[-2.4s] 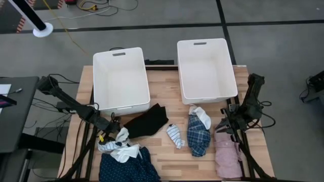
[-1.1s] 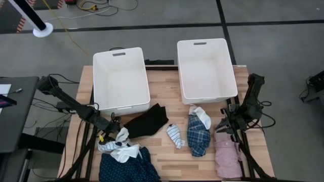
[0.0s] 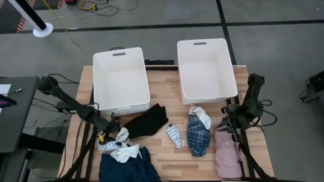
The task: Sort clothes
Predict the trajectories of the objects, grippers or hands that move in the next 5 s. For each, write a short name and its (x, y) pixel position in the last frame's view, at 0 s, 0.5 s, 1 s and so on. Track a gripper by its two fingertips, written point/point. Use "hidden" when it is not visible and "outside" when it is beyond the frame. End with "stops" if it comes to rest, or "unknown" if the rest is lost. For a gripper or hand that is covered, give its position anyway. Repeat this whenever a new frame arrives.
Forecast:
white sock with beige toe: (201, 115) (201, 115) (201, 115) (201, 115) (200, 114) (199, 114) (198, 113) (194, 114) (189, 114) (182, 107) (187, 86)
robot's right gripper: (218, 132)/(216, 128) (219, 119)/(218, 115) (219, 121)/(216, 109) (200, 134)/(197, 122) (207, 128)/(207, 118) (206, 125)/(206, 116) (205, 119)/(205, 119) (201, 122)/(201, 122) (191, 121)/(191, 121) (189, 105)/(189, 105) (194, 77)/(194, 77)

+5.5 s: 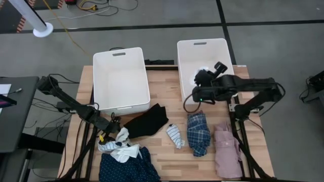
white sock with beige toe: (200, 77) hidden hidden hidden (198, 95) (197, 96) hidden (197, 96) stops
robot's left gripper: (123, 134)/(119, 142) (123, 134)/(119, 142) (123, 134)/(119, 142) (123, 134)/(119, 142) (123, 134)/(119, 142) (123, 134)/(119, 142) (123, 134)/(119, 142) (125, 133)/(121, 141) (131, 130)/(127, 139) (131, 128)/(128, 137) (131, 129)/(126, 138)
robot's right gripper: (204, 71)/(204, 71) (204, 84)/(204, 84) (200, 88)/(200, 88) (194, 94)/(194, 94) (193, 97)/(196, 93) (188, 96)/(191, 89) (185, 98)/(187, 90) (186, 112)/(187, 103) (190, 125)/(188, 115) (190, 129)/(189, 118) (189, 129)/(187, 118)

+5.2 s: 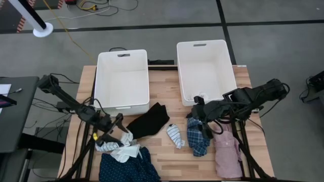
striped sock: (175, 136) (175, 136) (175, 136) (175, 136) (175, 136) (175, 134) (173, 134) (171, 139) (168, 139) stops
robot's left gripper: (128, 134)/(122, 143) (130, 137)/(122, 148) (139, 149)/(133, 159) (150, 151)/(145, 161) (152, 148)/(148, 158) (151, 147)/(148, 157) (152, 145)/(149, 155) (162, 140)/(160, 150) (168, 138)/(166, 149) (169, 130)/(168, 141) (169, 133)/(168, 140)
robot's right gripper: (188, 129)/(186, 118) (187, 131)/(185, 121) (188, 138)/(185, 128) (190, 146)/(187, 136) (189, 158)/(186, 147) (179, 150)/(177, 141) (177, 142)/(177, 142) (170, 145)/(169, 145) (166, 140)/(166, 140) (166, 142)/(166, 142) (166, 143)/(166, 143)

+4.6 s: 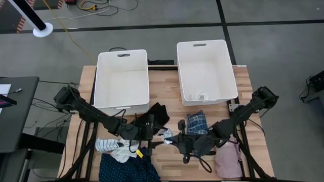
striped sock: (167, 136) (167, 140) (167, 135) (167, 131) (175, 121) (187, 107) (200, 93) (199, 92) (195, 93) (191, 95) (190, 97)
robot's left gripper: (169, 130)/(168, 141) (169, 136)/(168, 140) (168, 140)/(168, 140) (166, 132)/(166, 132) (170, 108)/(170, 108) (189, 93)/(189, 93) (202, 85)/(202, 85) (201, 87)/(201, 90) (198, 90)/(199, 99) (192, 90)/(192, 98) (173, 92)/(172, 103)
robot's right gripper: (166, 142)/(166, 142) (166, 144)/(166, 143) (167, 147)/(167, 143) (179, 159)/(178, 149) (192, 168)/(190, 156) (194, 170)/(192, 158) (191, 172)/(189, 161) (193, 174)/(191, 163) (193, 173)/(191, 164) (191, 172)/(190, 162) (188, 170)/(186, 160)

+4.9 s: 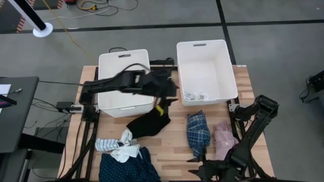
white sock: (127, 138) (127, 138) (127, 138) (127, 138) (127, 138) (126, 136) (126, 136) (131, 136) (141, 139) (147, 139) (149, 138)
robot's left gripper: (179, 90)/(178, 100) (145, 117)/(141, 128) (129, 138)/(127, 148) (122, 134)/(123, 143) (123, 134)/(126, 142) (123, 128)/(125, 132) (127, 130)/(127, 130) (133, 133)/(133, 133) (144, 136)/(144, 136) (151, 135)/(151, 135) (154, 132)/(154, 132)
robot's right gripper: (188, 171)/(187, 161) (184, 165)/(183, 156) (183, 162)/(182, 153) (183, 161)/(182, 151) (183, 161)/(182, 151) (183, 161)/(182, 151) (180, 158)/(180, 148) (171, 155)/(170, 145) (160, 149)/(159, 139) (154, 138)/(153, 128) (149, 137)/(148, 132)

